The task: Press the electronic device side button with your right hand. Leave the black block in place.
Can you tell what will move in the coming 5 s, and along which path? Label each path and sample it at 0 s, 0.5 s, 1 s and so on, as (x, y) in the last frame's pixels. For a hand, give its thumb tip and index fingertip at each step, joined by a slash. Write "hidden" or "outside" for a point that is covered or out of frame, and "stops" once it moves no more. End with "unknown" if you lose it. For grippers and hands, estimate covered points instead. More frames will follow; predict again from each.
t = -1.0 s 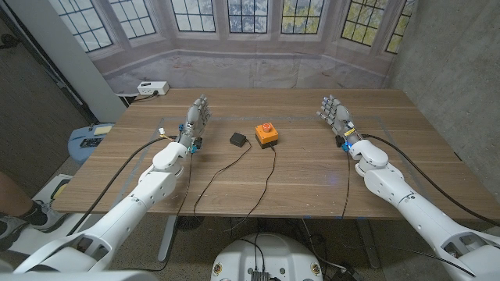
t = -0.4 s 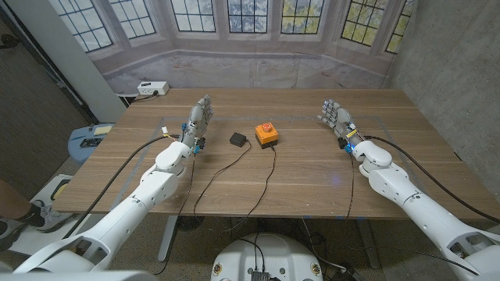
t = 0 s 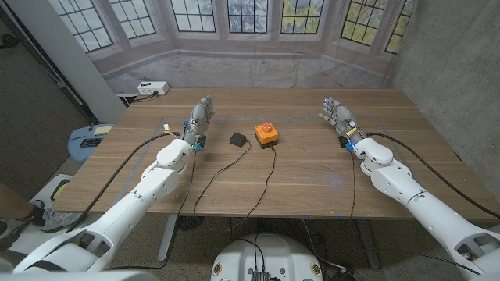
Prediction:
right robot hand: (320, 115)/(325, 100) (318, 113)/(321, 99) (316, 110)/(317, 98) (314, 108)/(312, 96) (309, 103)/(305, 95) (303, 98)/(298, 94) (291, 98)/(292, 93) (282, 105)/(284, 98) (277, 110)/(278, 102) (272, 117)/(274, 108) (267, 123)/(271, 114)

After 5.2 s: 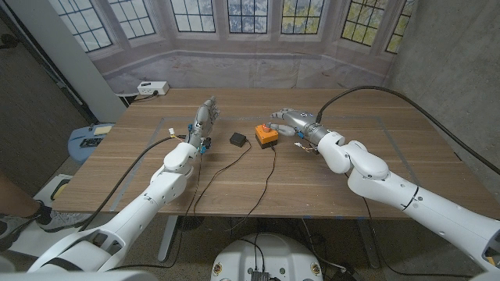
right robot hand: (266, 125)/(270, 116) (262, 129)/(269, 120) (261, 130)/(266, 123) (259, 133)/(263, 125) (259, 133)/(262, 126) (259, 134)/(262, 126) (259, 135)/(262, 126) (259, 135)/(261, 126) (258, 134)/(261, 126) (257, 131)/(261, 125) (258, 128)/(261, 122)

